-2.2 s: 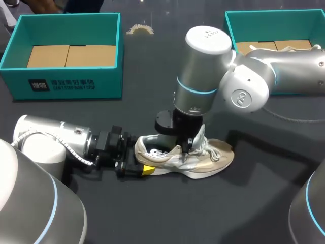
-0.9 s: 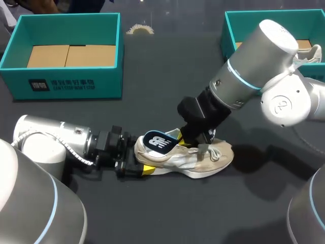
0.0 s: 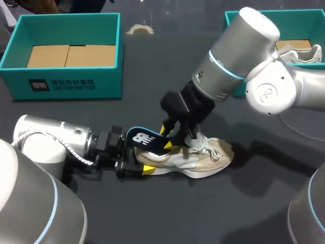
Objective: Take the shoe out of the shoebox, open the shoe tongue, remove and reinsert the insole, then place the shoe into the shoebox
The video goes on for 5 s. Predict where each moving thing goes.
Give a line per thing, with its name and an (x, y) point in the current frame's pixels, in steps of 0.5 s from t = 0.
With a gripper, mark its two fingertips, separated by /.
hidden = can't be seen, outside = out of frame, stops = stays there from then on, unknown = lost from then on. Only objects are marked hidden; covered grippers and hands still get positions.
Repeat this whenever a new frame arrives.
black and blue insole: (167, 146) (166, 145) (166, 145) (166, 145) (165, 145) (163, 144) (160, 141) (154, 132) (154, 118) (166, 103) (178, 98)
robot's right gripper: (166, 149)/(162, 138) (165, 145)/(163, 136) (159, 144)/(158, 135) (159, 148)/(158, 138) (156, 150)/(155, 143) (153, 150)/(153, 147) (144, 142)/(144, 141) (143, 138)/(142, 137) (146, 121)/(145, 120) (150, 105)/(149, 104) (170, 102)/(169, 101)

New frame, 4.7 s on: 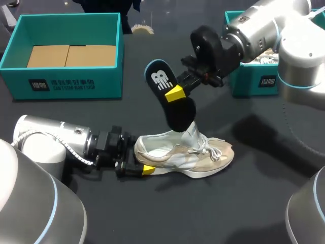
black and blue insole: (171, 96) (184, 99) (209, 105) (220, 113) (228, 121) (232, 127) (234, 128) stops
robot's left gripper: (156, 148)/(154, 169) (156, 148)/(155, 169) (156, 148)/(154, 169) (156, 148)/(154, 169) (156, 148)/(155, 169) (156, 148)/(155, 169) (156, 148)/(154, 169) (151, 148)/(150, 170) (145, 145)/(145, 168) (143, 144)/(142, 166) (141, 144)/(141, 167)
robot's right gripper: (166, 100)/(165, 99) (174, 95)/(173, 95) (198, 100)/(197, 99) (210, 104)/(210, 103) (216, 110)/(215, 109) (220, 116)/(220, 115) stops

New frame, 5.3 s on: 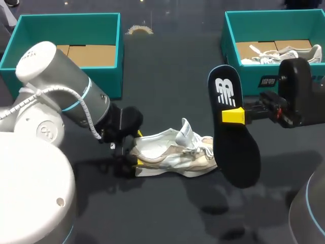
beige and white sneaker: (178, 154) (178, 154) (178, 154) (178, 154) (178, 154) (178, 153) (178, 153) (175, 151) (169, 147) (163, 145) (155, 147)
robot's left gripper: (140, 140)/(140, 164) (140, 142)/(139, 166) (142, 140)/(141, 164) (148, 123)/(149, 148) (157, 124)/(159, 147) (161, 136)/(162, 149) (164, 141)/(164, 142) (166, 137)/(165, 138) (160, 129)/(159, 130) (156, 125)/(155, 126) (159, 127)/(158, 127)

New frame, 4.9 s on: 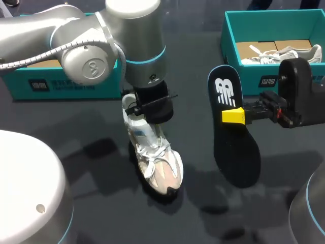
beige and white sneaker: (153, 145) (161, 152) (161, 156) (163, 158) (166, 159) (168, 160) stops
black and blue insole: (234, 129) (234, 129) (234, 129) (234, 129) (234, 129) (234, 129) (234, 129) (234, 129) (234, 129) (235, 124) (239, 104)
robot's left gripper: (157, 126)/(155, 127) (167, 132)/(166, 132) (168, 137)/(167, 137) (170, 141)/(169, 141) (175, 143)/(174, 143) (178, 144)/(176, 144) (193, 133)/(174, 135) (193, 100)/(167, 111) (189, 88)/(166, 103) (190, 65)/(172, 83) (188, 57)/(177, 76)
robot's right gripper: (221, 117)/(220, 116) (221, 117)/(220, 116) (221, 117)/(220, 116) (221, 117)/(220, 116) (221, 117)/(220, 116) (221, 117)/(220, 116) (221, 117)/(220, 116) (221, 117)/(220, 116) (221, 117)/(220, 116) (222, 115)/(221, 114) (227, 86)/(226, 86)

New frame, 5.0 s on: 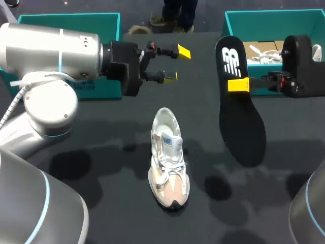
black and blue insole: (239, 104) (237, 96) (233, 89) (226, 84) (219, 81) (215, 83) (210, 84) (207, 85) (205, 85) (202, 87) (203, 87)
robot's left gripper: (188, 57)/(177, 76) (184, 58)/(176, 78) (186, 56)/(179, 77) (188, 57)/(183, 79) (191, 59)/(185, 80) (193, 66)/(188, 88) (193, 63)/(189, 85) (197, 71)/(193, 90) (201, 73)/(198, 86) (203, 77)/(201, 85) (201, 79)/(200, 86)
robot's right gripper: (227, 86)/(226, 86) (226, 78)/(225, 78) (223, 67)/(222, 67) (221, 59)/(220, 60) (212, 56)/(212, 57) (204, 59)/(204, 61) (204, 61)/(204, 62) (200, 63)/(200, 64) (199, 63)/(199, 64) (197, 66)/(197, 67) (197, 66)/(197, 67)

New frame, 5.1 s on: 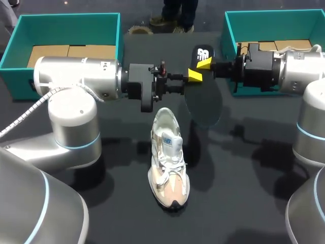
black and blue insole: (203, 87) (203, 87) (201, 86) (188, 90) (171, 97) (166, 95) (162, 94) (158, 92) (158, 82) (158, 73) (154, 67)
robot's left gripper: (201, 79)/(200, 86) (201, 81)/(201, 85) (200, 82)/(200, 83) (185, 86)/(185, 87) (168, 92)/(168, 93) (165, 89)/(165, 91) (155, 92)/(155, 94) (156, 90)/(156, 92) (155, 81)/(156, 83) (156, 81)/(156, 82) (153, 75)/(153, 76)
robot's right gripper: (197, 66)/(197, 67) (197, 66)/(197, 67) (196, 62)/(196, 68) (204, 57)/(203, 82) (205, 57)/(204, 83) (206, 57)/(204, 82) (212, 63)/(210, 88) stops

